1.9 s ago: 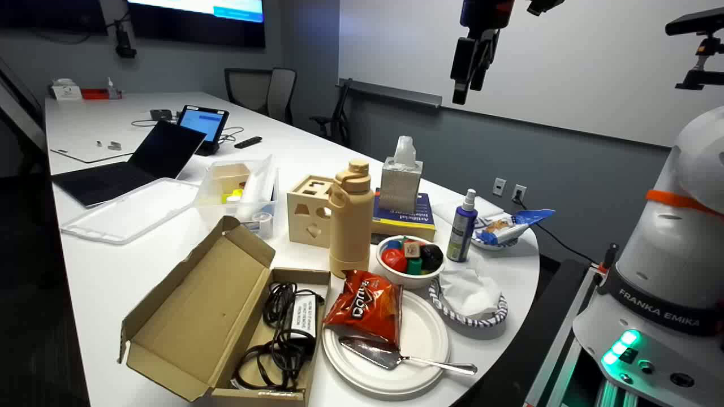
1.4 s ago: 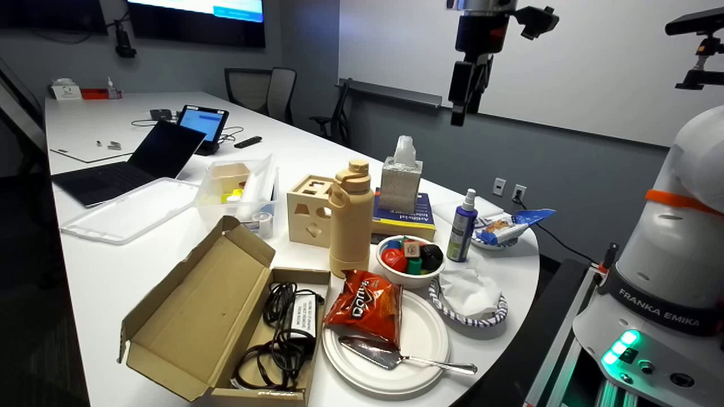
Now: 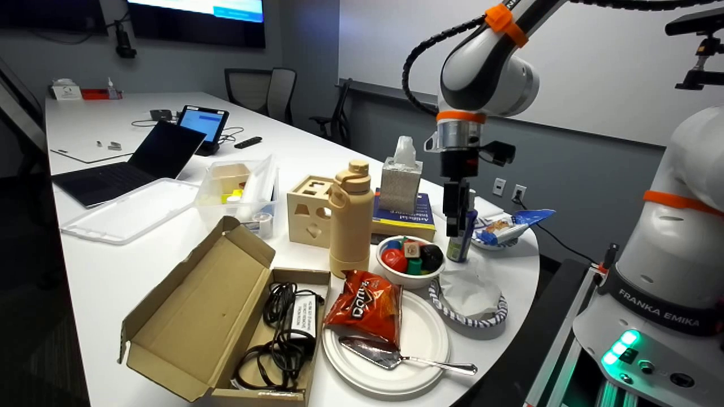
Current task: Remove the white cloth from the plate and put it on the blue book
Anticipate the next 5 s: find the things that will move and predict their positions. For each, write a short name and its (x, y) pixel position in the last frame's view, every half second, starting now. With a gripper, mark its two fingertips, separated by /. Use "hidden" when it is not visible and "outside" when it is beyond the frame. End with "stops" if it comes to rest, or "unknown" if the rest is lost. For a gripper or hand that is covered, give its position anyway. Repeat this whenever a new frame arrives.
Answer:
white cloth: (469, 292) (469, 292) (469, 292) (472, 289) (475, 297) (473, 296) (466, 280) (468, 252) (467, 202) (465, 154) (453, 141)
gripper: (460, 230)/(453, 236) (464, 250)/(459, 256) (465, 269)/(459, 276) (465, 281)/(462, 286) (458, 281)/(458, 281) (451, 274)/(451, 274) (447, 250)/(447, 250) (454, 208)/(454, 208) (455, 141)/(455, 142) (465, 75)/(464, 75) (472, 81)/(471, 81)

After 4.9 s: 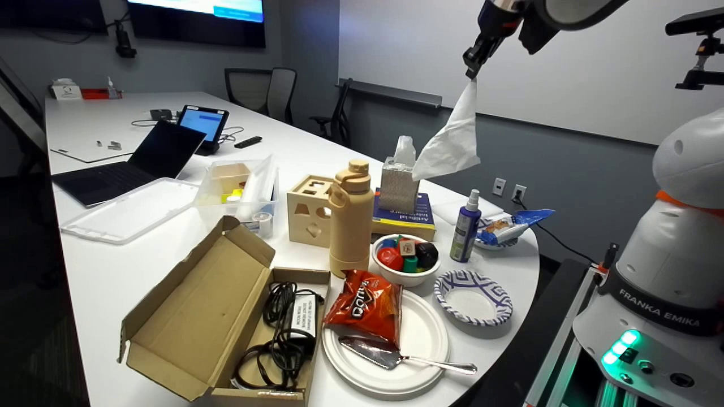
white cloth: (453, 139) (459, 157) (464, 176) (465, 188) (460, 188) (457, 194) (461, 194) (465, 195) (457, 199) stops
gripper: (470, 77)/(470, 77) (481, 107)/(481, 107) (470, 134)/(469, 134) (465, 140)/(465, 140) (461, 144)/(461, 144) (466, 160)/(466, 160) (477, 159)/(476, 159) (493, 156)/(493, 156) (473, 169)/(473, 169) (445, 175)/(445, 175) (459, 171)/(459, 171)

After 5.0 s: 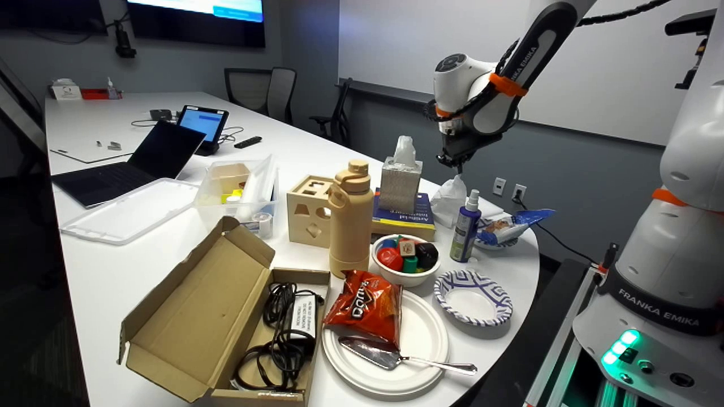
white cloth: (453, 202) (472, 200) (492, 197) (483, 183) (474, 169) (479, 146) (482, 169) (472, 190) (463, 199) (457, 203) (455, 206)
gripper: (459, 171)/(459, 171) (496, 167)/(496, 167) (516, 167)/(515, 168) (500, 164)/(500, 165) (473, 133)/(473, 133) (491, 86)/(490, 86) (487, 111)/(487, 111) (471, 144)/(471, 144) (452, 159)/(451, 159) (438, 178)/(437, 178) (429, 190)/(429, 190)

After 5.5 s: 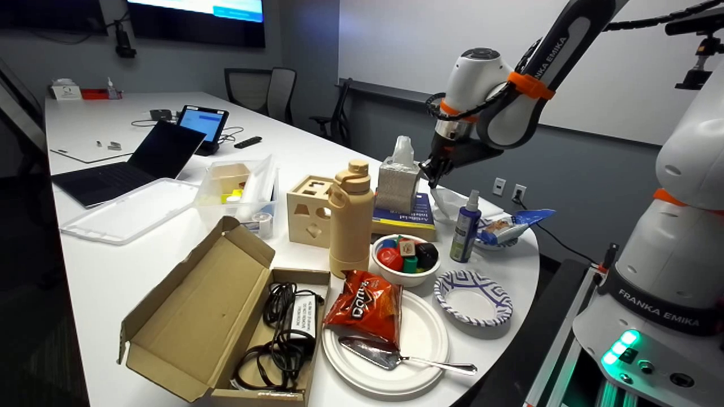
gripper: (431, 186)/(431, 186) (435, 183)/(429, 184) (440, 165)/(419, 170) (473, 168)/(446, 171) (474, 194)/(446, 192) (473, 199)/(445, 196) (469, 201)/(444, 198) (460, 205)/(451, 204) (454, 201)/(454, 201) (438, 198)/(437, 198) (425, 190)/(425, 190)

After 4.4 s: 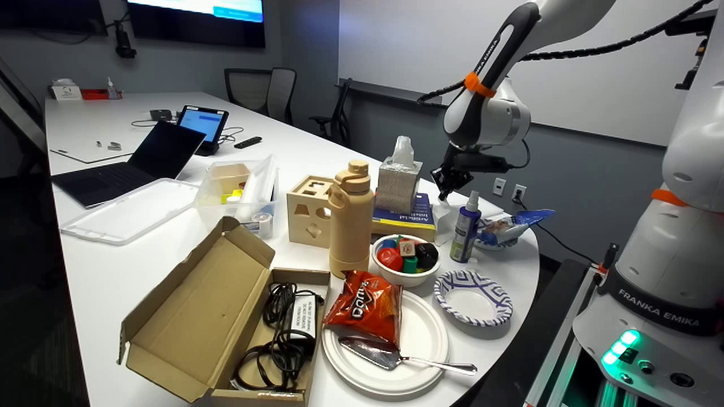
gripper: (442, 199)/(442, 199) (427, 191)/(426, 191) (419, 189)/(419, 189) (422, 191)/(408, 191) (442, 182)/(416, 180) (450, 190)/(424, 189) (443, 202)/(416, 200) (438, 210)/(411, 205) (434, 211)/(407, 206) (426, 208)/(400, 202) (422, 209)/(397, 204)

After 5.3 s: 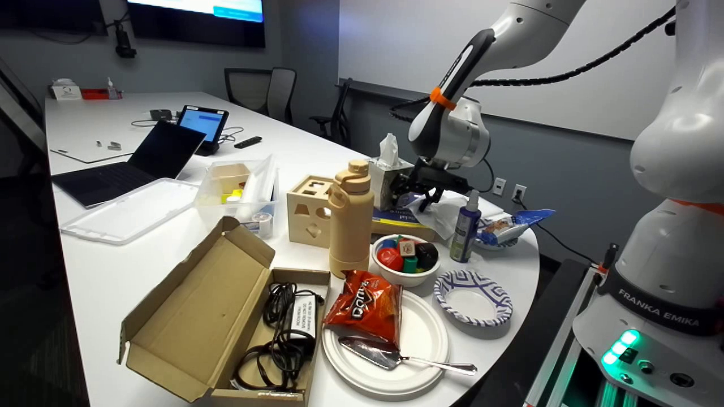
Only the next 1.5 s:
gripper: (420, 210)/(394, 205) (424, 202)/(399, 198) (448, 188)/(422, 188) (475, 160)/(447, 167)

